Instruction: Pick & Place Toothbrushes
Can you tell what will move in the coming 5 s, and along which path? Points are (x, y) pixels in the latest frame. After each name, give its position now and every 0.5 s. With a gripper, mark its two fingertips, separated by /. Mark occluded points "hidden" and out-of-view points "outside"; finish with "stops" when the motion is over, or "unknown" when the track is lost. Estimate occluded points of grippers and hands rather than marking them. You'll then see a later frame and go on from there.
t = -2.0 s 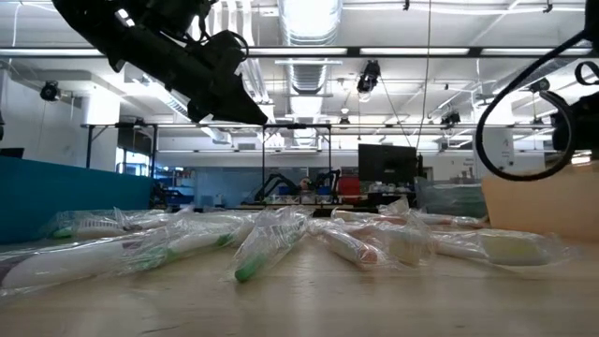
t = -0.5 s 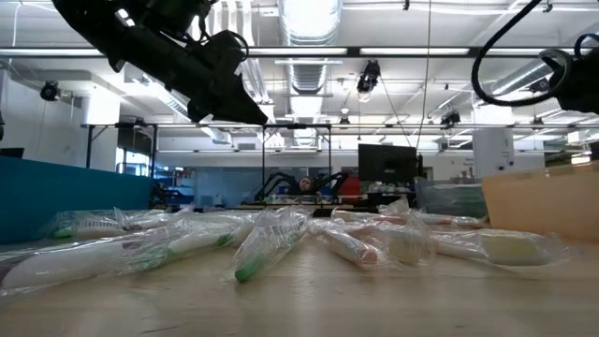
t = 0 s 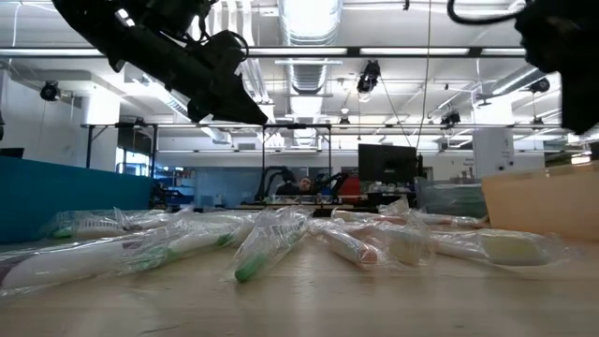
robot's left gripper: (263, 121)/(265, 119) (263, 121)/(265, 119) (263, 121)/(265, 119) (262, 122)/(265, 120) (261, 125)/(263, 123) (259, 127)/(262, 126) (253, 124)/(256, 124) (233, 142)/(236, 142) (223, 150)/(227, 149) (222, 177)/(226, 178) (255, 188)/(259, 188)
robot's right gripper: (569, 129)/(578, 134) (480, 85)/(481, 86) (432, 28)/(432, 28) outside outside (387, 1)/(387, 1) (413, 64)/(413, 64) (416, 113)/(416, 113) (396, 102)/(396, 102) (390, 92)/(390, 92) (393, 95)/(393, 95)

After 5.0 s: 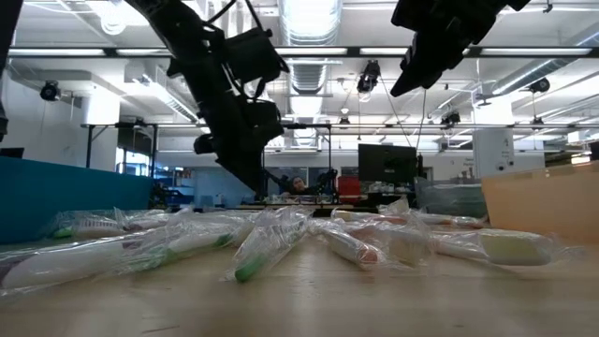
wrapped green and white toothbrush: (225, 216) (225, 216) (225, 216) (225, 216) (225, 216) (228, 215) (246, 201) (268, 185) (296, 167) (324, 141) (351, 113)
robot's left gripper: (255, 188)/(259, 188) (257, 199)/(262, 200) (250, 202)/(260, 203) (251, 202)/(262, 203) (249, 220)/(259, 221) (253, 219)/(256, 220) (268, 202)/(270, 202) (291, 184)/(293, 183) (326, 164)/(327, 163) (338, 152)/(335, 154) (354, 126)/(351, 130)
robot's right gripper: (393, 95)/(393, 95) (398, 99)/(398, 99) (398, 99)/(398, 99) (398, 99)/(398, 99) (398, 99)/(398, 99) (398, 99)/(398, 99) (401, 101)/(401, 101) (427, 131)/(427, 131) (437, 132)/(437, 132) (430, 121)/(430, 121) (423, 114)/(423, 114)

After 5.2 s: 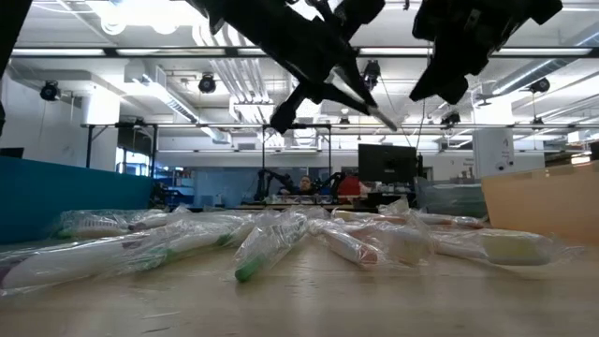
wrapped green and white toothbrush: (364, 100) (378, 80) (383, 72) (384, 71) (383, 72) (383, 78) (389, 76) (412, 86) (434, 106) (451, 122) (468, 136)
robot's left gripper: (371, 107)/(367, 111) (388, 75)/(386, 79) (390, 73)/(388, 78) (390, 74)/(388, 78) (390, 74)/(388, 78) (388, 79)/(385, 83) (393, 71)/(383, 92) (391, 78)/(389, 95) (382, 96)/(381, 97) (348, 78)/(349, 71) (323, 62)/(325, 53)
robot's right gripper: (412, 97)/(412, 97) (399, 62)/(399, 62) (391, 41)/(389, 58) (373, 41)/(371, 66) (361, 52)/(361, 67) (354, 75)/(354, 76) (360, 69)/(360, 70) (398, 89)/(398, 90) (424, 115)/(424, 115) (440, 129)/(440, 129) (461, 143)/(461, 143)

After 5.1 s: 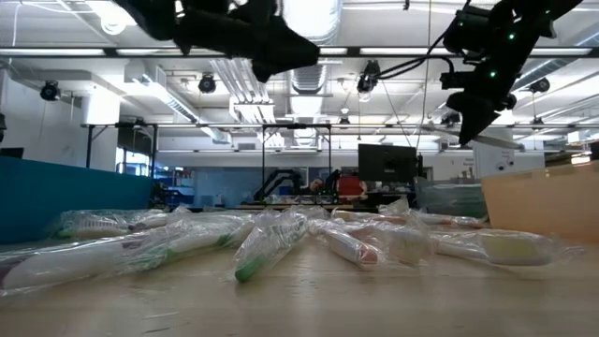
wrapped green and white toothbrush: (471, 138) (471, 152) (471, 166) (469, 177) (466, 187) (466, 193) stops
robot's left gripper: (317, 60)/(319, 51) (276, 67)/(280, 59) (269, 72)/(273, 65) (267, 78)/(271, 71) (267, 78)/(271, 71) (267, 78)/(271, 72) (267, 78)/(271, 72) (267, 78)/(271, 72) (267, 82)/(271, 75) (261, 101)/(265, 95) (255, 114)/(259, 109)
robot's right gripper: (462, 145)/(462, 145) (462, 157)/(462, 157) (466, 176)/(467, 176) (470, 186)/(470, 186) (474, 194)/(475, 193) (472, 194)/(477, 191) (456, 169)/(464, 167) (427, 133)/(431, 134) (401, 105)/(401, 105) (394, 88)/(394, 89) (400, 74)/(400, 74)

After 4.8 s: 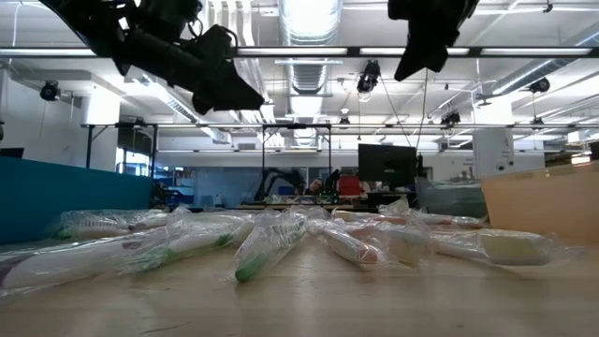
wrapped purple and white toothbrush: (276, 218) (276, 218) (276, 218) (276, 218) (276, 218) (276, 218) (276, 217) (285, 194) (319, 151) (358, 78) (341, 36)
robot's left gripper: (259, 106)/(263, 101) (240, 130)/(244, 129) (239, 147)/(244, 147) (254, 184)/(258, 185) (254, 209)/(260, 210) (250, 224)/(257, 226) (252, 225)/(255, 225) (260, 202)/(262, 202) (306, 158)/(308, 157) (345, 95)/(346, 93) (337, 51)/(338, 49)
robot's right gripper: (397, 79)/(397, 79) (401, 70)/(401, 70) (408, 85)/(408, 85) (412, 92)/(412, 92) (414, 96)/(414, 96) (423, 111)/(423, 111) (423, 111)/(423, 111) (424, 110)/(424, 110) (435, 100)/(435, 100) (447, 92)/(447, 92) (416, 50)/(416, 50)

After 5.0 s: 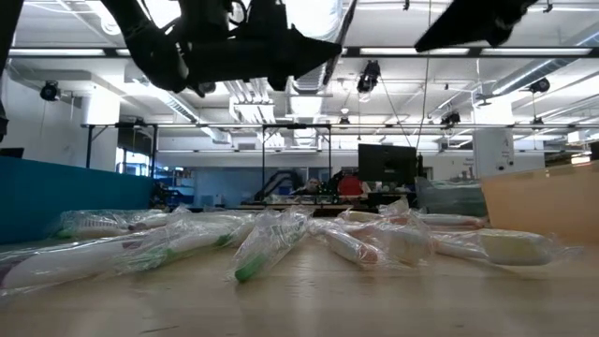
wrapped purple and white toothbrush: (341, 36) (337, 22) (334, 13) (334, 12) (334, 14) (334, 15) (334, 15) (335, 15) (341, 16) (401, 35) (473, 58)
robot's left gripper: (337, 51)/(338, 49) (337, 37)/(337, 35) (335, 14)/(334, 12) (335, 14)/(335, 12) (335, 15)/(335, 13) (336, 17)/(335, 15) (336, 18)/(335, 15) (337, 24)/(335, 13) (338, 30)/(336, 20) (338, 32)/(336, 22) (339, 38)/(337, 29)
robot's right gripper: (416, 50)/(416, 50) outside outside outside/(357, 6) outside/(341, 8) (335, 3)/(336, 5) (335, 2)/(335, 3) (334, 2)/(335, 2) (338, 6)/(338, 7) (385, 34)/(385, 36) (454, 66)/(455, 68)

